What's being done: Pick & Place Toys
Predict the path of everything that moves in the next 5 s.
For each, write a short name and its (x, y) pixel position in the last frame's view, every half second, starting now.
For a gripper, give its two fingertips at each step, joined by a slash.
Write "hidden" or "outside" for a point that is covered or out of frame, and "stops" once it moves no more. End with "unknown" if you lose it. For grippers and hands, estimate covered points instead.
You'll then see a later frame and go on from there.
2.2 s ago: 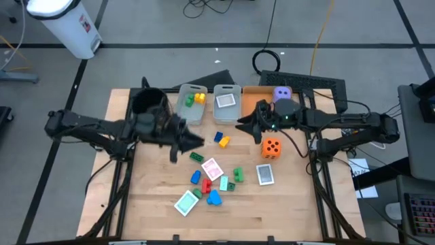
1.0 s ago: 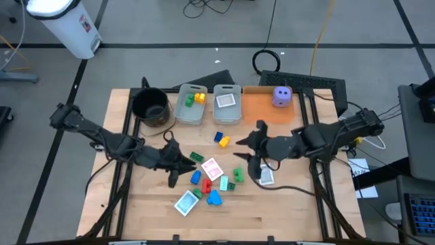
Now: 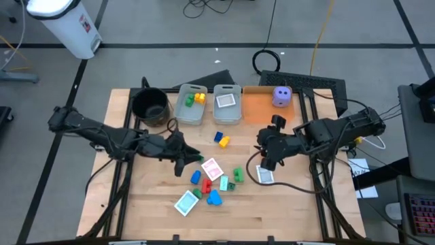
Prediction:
dark green toy brick: (196, 157) (196, 157) (196, 157) (196, 157) (199, 157) (200, 156) (205, 155) (209, 152) stops
robot's left gripper: (201, 152)/(202, 158) (196, 143)/(198, 155) (196, 145)/(194, 158) (196, 151)/(192, 162) (196, 152)/(193, 160) (197, 151)/(195, 157) (198, 152)/(198, 157) (211, 148)/(211, 149) (212, 139)/(213, 147) (208, 142)/(211, 154) (207, 144)/(209, 157)

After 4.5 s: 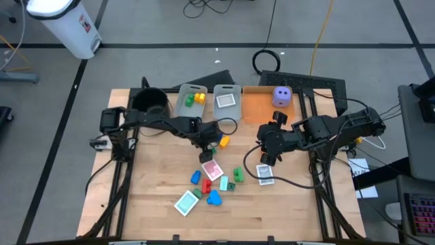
dark green toy brick: (210, 151) (210, 151) (213, 148) (216, 143) (217, 131) (201, 103) (190, 95) (189, 98) stops
robot's left gripper: (208, 142)/(211, 154) (207, 144)/(209, 157) (203, 144)/(206, 156) (206, 145)/(207, 150) (211, 131)/(211, 137) (188, 104)/(192, 109) (184, 93)/(189, 96) (190, 96)/(195, 97) (183, 97)/(189, 98) (184, 102)/(189, 104) (185, 98)/(191, 99)
robot's right gripper: (257, 141)/(260, 133) (257, 141)/(260, 133) (258, 141)/(260, 133) (258, 141)/(260, 133) (258, 141)/(261, 133) (251, 137)/(254, 128) (249, 120)/(253, 112) (253, 108)/(257, 100) (253, 103)/(257, 96) (251, 101)/(256, 94) (250, 100)/(255, 94)

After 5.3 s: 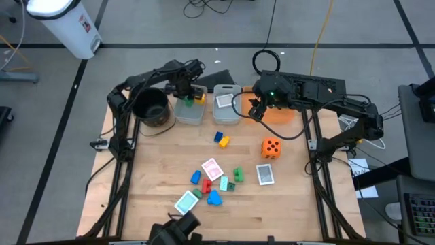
robot's left gripper: (182, 100)/(188, 101) (184, 101)/(189, 102) (181, 102)/(187, 103) (179, 100)/(184, 103) (178, 99)/(183, 102) (178, 99)/(184, 102) (177, 97)/(186, 101) (201, 78)/(208, 81) (239, 92)/(242, 98) (232, 132)/(234, 140) (192, 166)/(195, 177)
robot's right gripper: (250, 100)/(255, 94) (250, 100)/(255, 94) (248, 102)/(253, 95) (244, 109)/(249, 103) (242, 106)/(247, 100) (242, 106)/(246, 100) (242, 106)/(246, 100) (242, 106)/(246, 100) (252, 103)/(256, 97) (250, 129)/(251, 123) (240, 152)/(240, 144)

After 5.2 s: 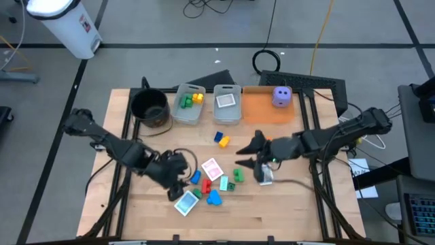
robot's left gripper: (185, 174)/(188, 186) (174, 189)/(181, 198) (177, 189)/(185, 198) (182, 198)/(192, 210) (182, 196)/(194, 209) (179, 197)/(191, 209) (181, 197)/(193, 209) (184, 196)/(196, 208) (182, 196)/(193, 209) (178, 193)/(190, 206) (174, 191)/(186, 203)
robot's right gripper: (236, 163)/(237, 155) (240, 178)/(243, 170) (243, 182)/(244, 174) (248, 188)/(249, 179) (250, 187)/(250, 178) stops

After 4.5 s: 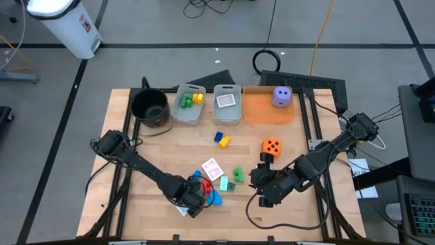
light blue card deck: (185, 203) (182, 199) (180, 196) (184, 190) (198, 178) (200, 182) (202, 181) (203, 178) (204, 176) stops
robot's left gripper: (178, 193)/(190, 206) (174, 191)/(186, 203) (175, 193)/(185, 201) (172, 182)/(183, 191) (197, 169)/(203, 178) (207, 177)/(205, 185) (207, 173)/(201, 178) (210, 171)/(204, 175) (212, 174)/(206, 177) stops
robot's right gripper: (249, 184)/(250, 175) (249, 184)/(250, 175) (249, 184)/(250, 175) (250, 185)/(250, 176) (238, 184)/(236, 174) (229, 176)/(224, 162) (219, 174)/(213, 160) (215, 169)/(210, 155) (214, 175)/(208, 163) (213, 172)/(210, 166) (212, 170)/(210, 166)

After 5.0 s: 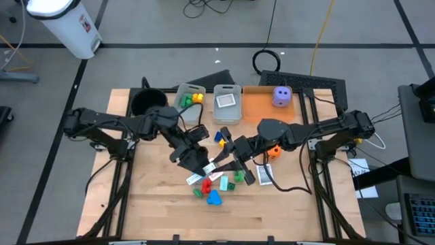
light blue card deck: (201, 174) (203, 154) (206, 133) (214, 108) (219, 99) (223, 94) (227, 88) (226, 91) (225, 94) stops
robot's left gripper: (214, 173)/(205, 176) (213, 155)/(203, 157) (211, 112)/(202, 113) (201, 96)/(193, 99) (189, 101)/(185, 107) (189, 101)/(187, 108) (190, 102)/(188, 109) (190, 100)/(189, 107) stops
robot's right gripper: (212, 170)/(210, 166) (216, 159)/(215, 155) (215, 131)/(215, 127) (219, 108)/(220, 105) (229, 82)/(231, 80) (227, 83)/(229, 82) (231, 86)/(233, 85) (231, 87)/(233, 87) (229, 91)/(231, 91) stops

